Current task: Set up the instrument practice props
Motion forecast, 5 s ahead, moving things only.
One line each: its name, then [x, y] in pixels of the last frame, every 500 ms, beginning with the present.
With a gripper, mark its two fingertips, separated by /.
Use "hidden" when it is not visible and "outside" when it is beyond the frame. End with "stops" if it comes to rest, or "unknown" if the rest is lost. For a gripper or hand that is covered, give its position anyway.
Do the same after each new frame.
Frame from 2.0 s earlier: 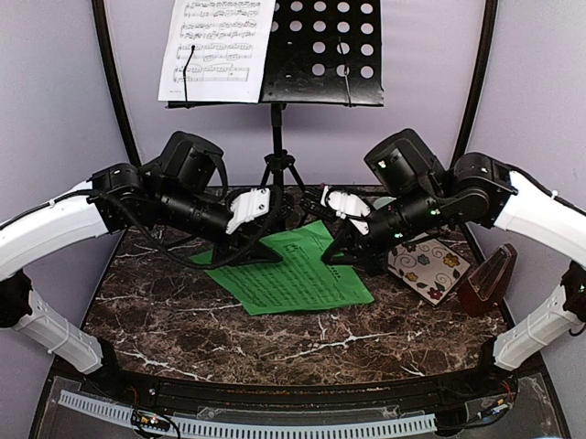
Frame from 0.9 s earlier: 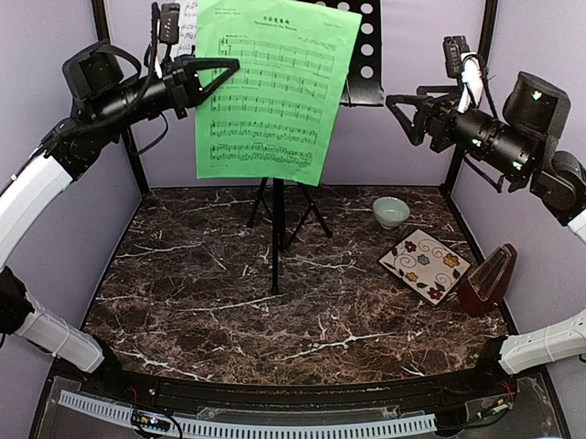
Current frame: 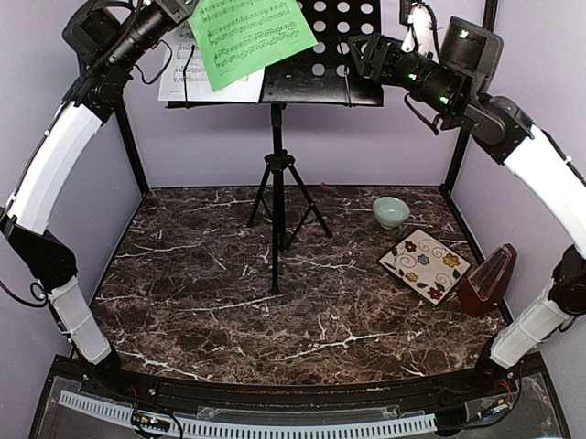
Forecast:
green sheet music: [244, 11] [262, 15] [262, 13] [260, 11] [283, 19] [307, 28] [318, 34] stops
robot's left gripper: outside outside outside outside outside outside outside/[292, 3] outside/[292, 1] outside/[292, 1] outside/[293, 1] outside
robot's right gripper: [350, 41]/[378, 47] [341, 45]/[364, 52] [338, 55]/[350, 59] [347, 61]/[348, 61] [341, 58]/[342, 58] [339, 58]/[339, 58] [338, 58]/[339, 58] [336, 58]/[341, 59] [328, 55]/[346, 59] [331, 24]/[358, 29] [316, 1]/[347, 6]

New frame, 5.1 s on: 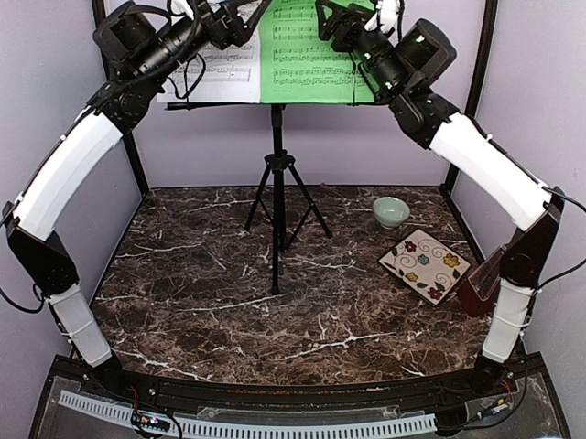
robot's left gripper: outside outside/[225, 0] [145, 31]/[176, 30] [138, 64]/[171, 65] [156, 97]/[188, 103] [189, 157]/[219, 167] [201, 181]/[230, 189] [200, 181]/[229, 187] [197, 187]/[225, 192] [191, 182]/[218, 186] [189, 181]/[217, 185]
robot's right gripper: [319, 1]/[350, 6] outside outside outside outside [374, 65]/[408, 63] [410, 125]/[449, 132] [472, 178]/[509, 195] [508, 217]/[540, 242] [499, 241]/[526, 267] [493, 256]/[511, 277]

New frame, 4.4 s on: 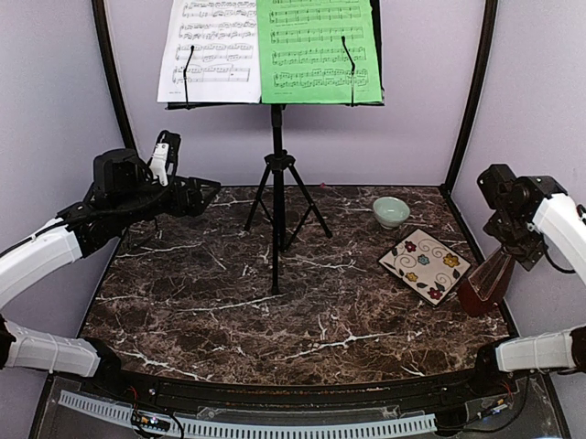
dark red metronome: [487, 282] [489, 275] [491, 268] [462, 251] [387, 236] [335, 258] [320, 277] [311, 292] [310, 293] [313, 290] [315, 292]
robot's left gripper: [192, 183]/[219, 187] [189, 182]/[217, 185] [189, 181]/[217, 185] [190, 181]/[218, 184] [200, 186]/[223, 194] [238, 259]/[252, 283] [271, 297]/[281, 322] [272, 297]/[282, 337] [274, 298]/[285, 340] [277, 294]/[295, 332] [283, 294]/[300, 330]
robot's right gripper: [504, 233]/[532, 259] [493, 254]/[514, 277] [501, 260]/[514, 277] [485, 209]/[504, 224] [381, 205]/[405, 205] [335, 241]/[354, 231] [324, 264]/[340, 252] [322, 280]/[330, 261] [323, 286]/[329, 265] [320, 276]/[330, 258] [320, 281]/[330, 262]

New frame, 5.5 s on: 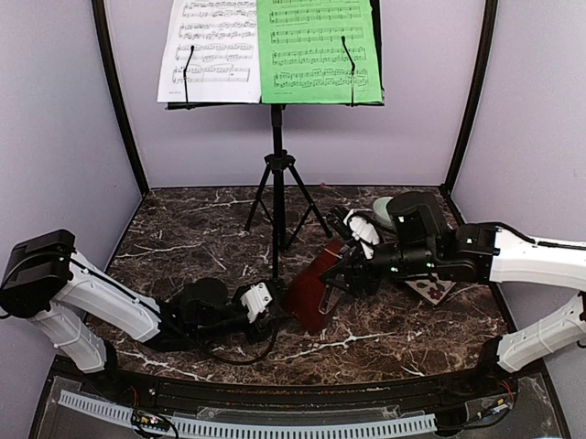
dark red metronome: [314, 289] [319, 288] [319, 287] [318, 286] [318, 286] [318, 286] [303, 290] [294, 292] stops
robot's left gripper: [283, 295]/[294, 317] [260, 278]/[281, 309] [256, 276]/[278, 306] [255, 277]/[277, 306] [247, 269]/[271, 293] [243, 265]/[267, 286] [241, 262]/[265, 281] [245, 260]/[269, 282] [274, 268]/[304, 290] [280, 262]/[315, 276] [282, 265]/[310, 272]
robot's right gripper: [321, 277]/[333, 258] [320, 279]/[337, 264] [310, 267]/[332, 258] [296, 256]/[334, 245] [353, 255]/[374, 253] [345, 285]/[357, 283] [327, 306]/[337, 302] [302, 327]/[312, 320] [327, 305]/[338, 298] [339, 296]/[355, 288] [339, 295]/[357, 285]

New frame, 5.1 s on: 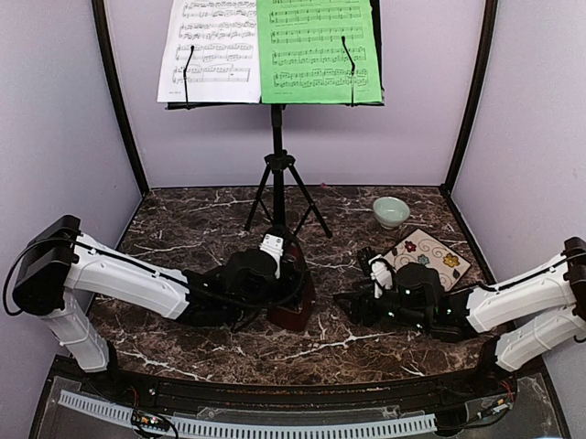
dark red metronome: [292, 290] [295, 249] [286, 257] [286, 259] [287, 260] [288, 261] [289, 262] [290, 263] [294, 265] [298, 268] [305, 275]
robot's left gripper: [282, 264]/[309, 273] [289, 219]/[319, 231] [293, 229]/[321, 248] [292, 227]/[319, 247] [294, 227]/[321, 247] [296, 228]/[324, 248] [297, 230]/[324, 251] [297, 229]/[325, 250] [293, 233]/[320, 253] [298, 241]/[323, 263] [306, 244]/[331, 266]
robot's right gripper: [335, 296]/[353, 285] [340, 290]/[359, 276] [318, 299]/[336, 282] [304, 296]/[320, 280] [301, 289]/[312, 279] [303, 285]/[311, 279] [305, 284]/[311, 279] [309, 282]/[312, 280] [314, 282]/[314, 281] [322, 282]/[322, 282] [331, 284]/[331, 284]

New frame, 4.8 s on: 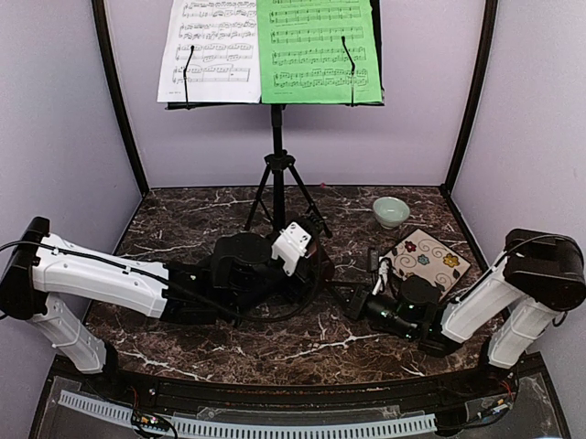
dark red metronome: [302, 273] [310, 279] [314, 285] [317, 286] stops
robot's left gripper: [304, 242]/[328, 265] [308, 251]/[332, 269] [311, 259]/[334, 274] [316, 258]/[342, 274] [307, 256]/[332, 280] [305, 249]/[328, 269] [311, 249]/[328, 263] [315, 247]/[328, 259] [313, 251]/[324, 264] [310, 254]/[320, 267] [304, 255]/[314, 268]
robot's right gripper: [329, 282]/[329, 282] [338, 291]/[343, 290] [342, 289]/[360, 282] [348, 283]/[374, 277] [347, 248]/[375, 245] [325, 242]/[350, 241] [326, 244]/[347, 247] [325, 244]/[344, 247] [323, 249]/[340, 250] [323, 251]/[338, 250] [329, 249]/[345, 248]

